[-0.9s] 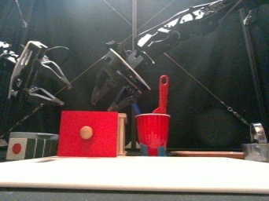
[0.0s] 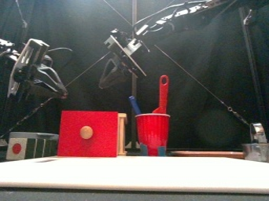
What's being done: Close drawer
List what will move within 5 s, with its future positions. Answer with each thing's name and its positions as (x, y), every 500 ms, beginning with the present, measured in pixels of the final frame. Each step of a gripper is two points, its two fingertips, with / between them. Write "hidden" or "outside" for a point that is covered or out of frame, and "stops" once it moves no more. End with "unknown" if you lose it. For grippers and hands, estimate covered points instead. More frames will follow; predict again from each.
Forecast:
red drawer with wooden knob: (90, 134) (90, 134) (90, 134) (90, 134) (90, 134) (90, 134) (90, 134) (91, 134) (93, 134) (95, 134) (97, 135)
left gripper: (64, 97)/(66, 95) (64, 95)/(66, 93) (63, 95)/(65, 92) (63, 97)/(65, 95) (64, 106)/(67, 103) (66, 123)/(69, 120) (68, 129)/(72, 126) (72, 133)/(76, 130) (78, 137)/(81, 135) (83, 138)/(86, 136) (86, 137)/(88, 135)
right gripper: (100, 86)/(102, 88) (107, 91)/(109, 92) (107, 90)/(109, 91) (108, 94)/(110, 95) (111, 104)/(114, 105) (113, 114)/(115, 115) (112, 120)/(114, 121) (111, 123)/(113, 125) stops

